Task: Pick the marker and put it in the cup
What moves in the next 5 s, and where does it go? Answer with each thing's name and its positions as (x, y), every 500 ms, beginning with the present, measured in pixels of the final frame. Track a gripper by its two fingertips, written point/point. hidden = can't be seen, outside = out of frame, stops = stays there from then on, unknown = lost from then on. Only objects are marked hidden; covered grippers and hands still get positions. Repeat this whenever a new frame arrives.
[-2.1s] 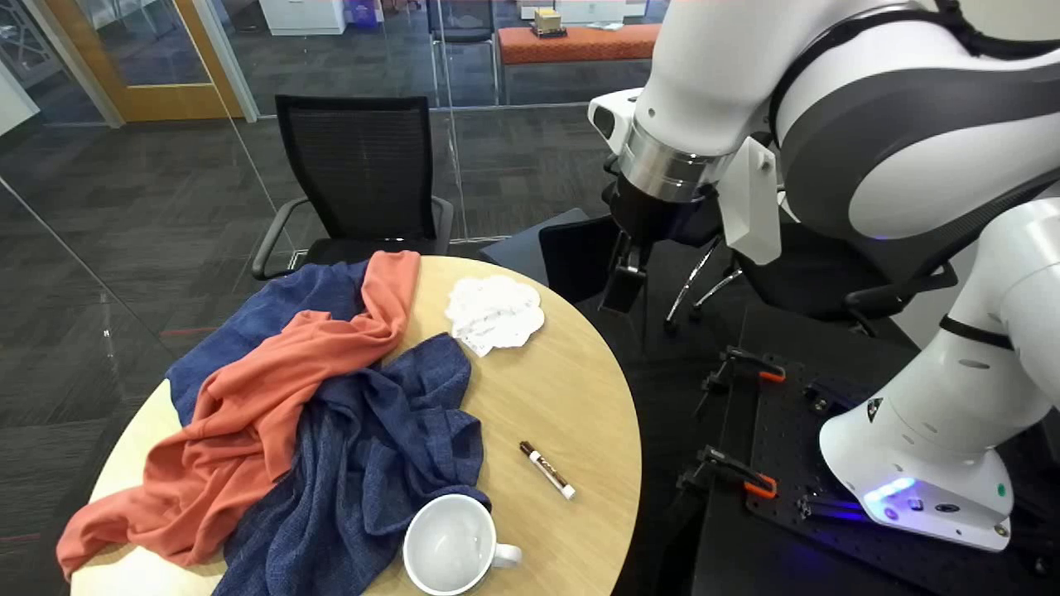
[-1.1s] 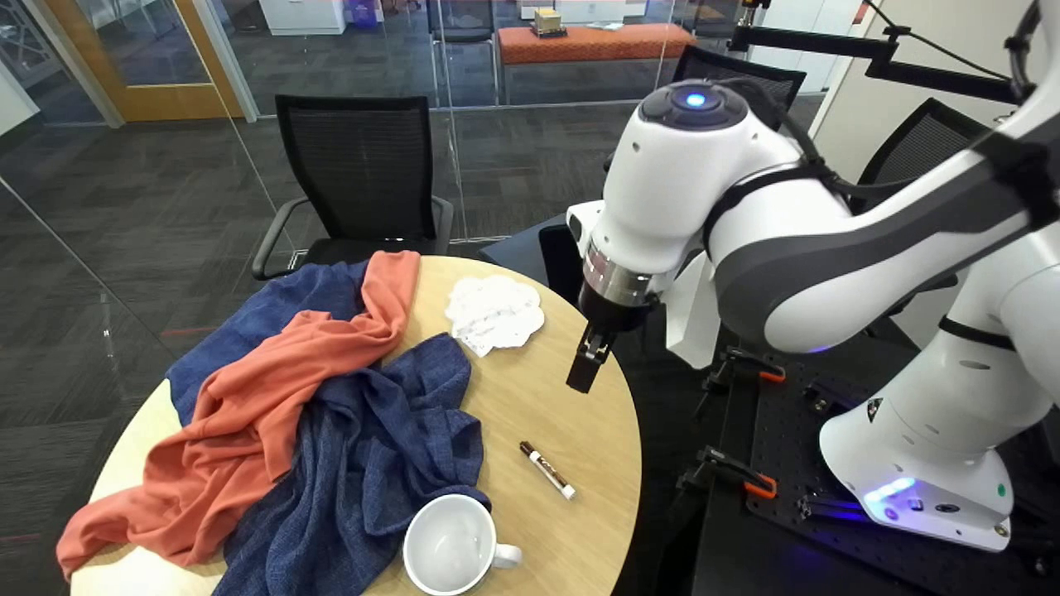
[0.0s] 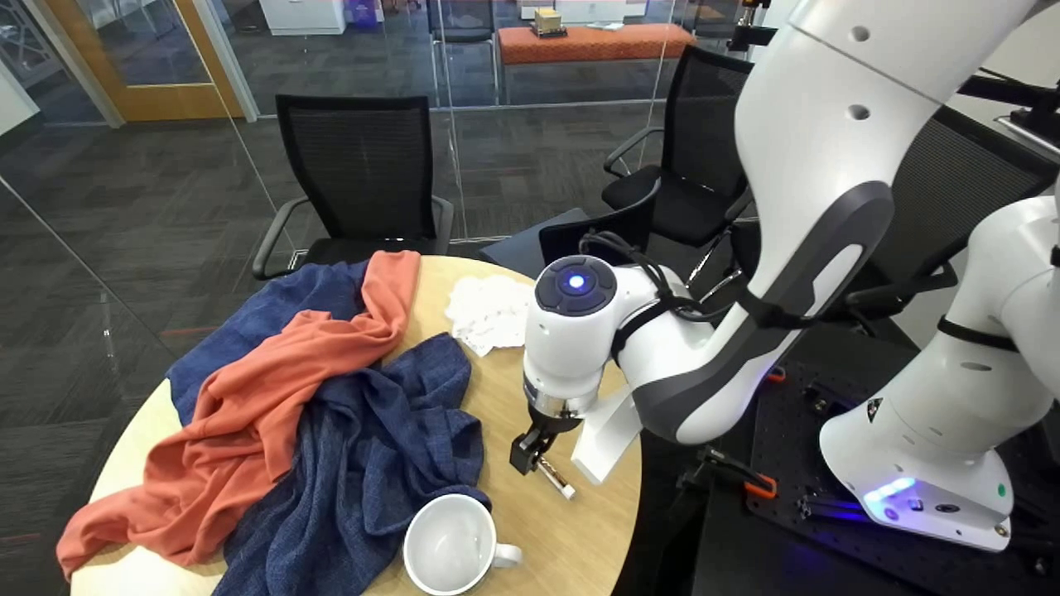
white marker with brown cap: (548, 470) (548, 470) (548, 470) (548, 470) (548, 470) (544, 467) (527, 442) (520, 398) (521, 390) stops
gripper: (567, 420)/(531, 463) (554, 431)/(518, 470) (550, 437)/(515, 474) (552, 437)/(516, 473) (548, 446)/(528, 466) (537, 451)/(530, 459) (516, 428)/(509, 437) (508, 383)/(502, 394) (511, 355)/(506, 366) (511, 360)/(506, 370) (501, 371)/(498, 381)

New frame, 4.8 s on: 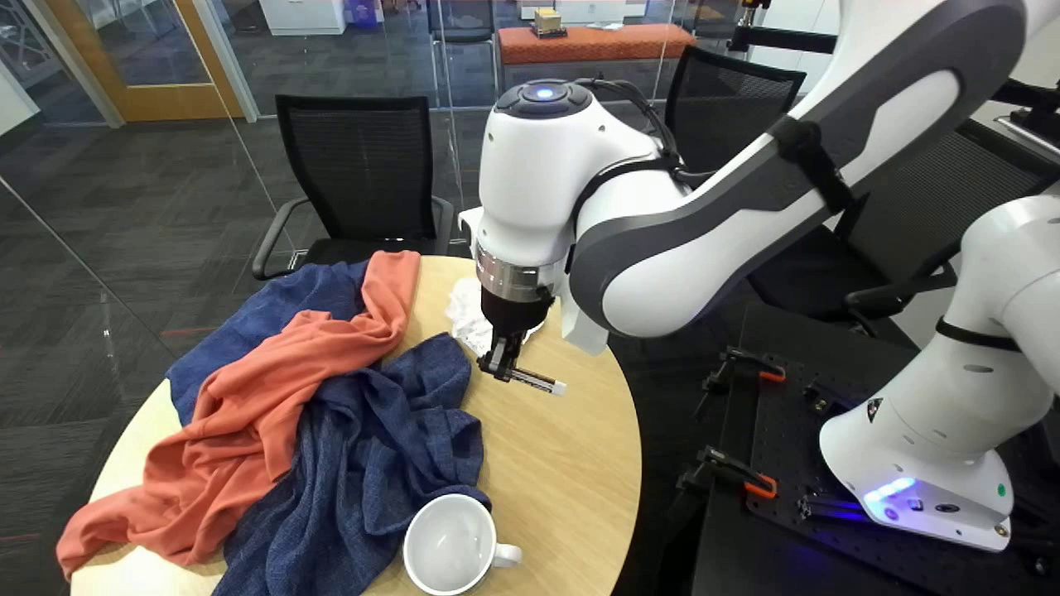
white marker with brown cap: (523, 377) (512, 393) (496, 411) (473, 434) (467, 470) (464, 476) (449, 492) (442, 506) (446, 520) (453, 535) (450, 548)
gripper: (505, 365)/(501, 376) (494, 381)/(492, 392) (479, 401)/(480, 411) (452, 422)/(455, 434) (449, 463)/(454, 476) (448, 468)/(453, 480) (428, 489)/(435, 501) (422, 506)/(429, 518) (422, 523)/(429, 535) (433, 534)/(440, 548) (422, 518)/(443, 559)

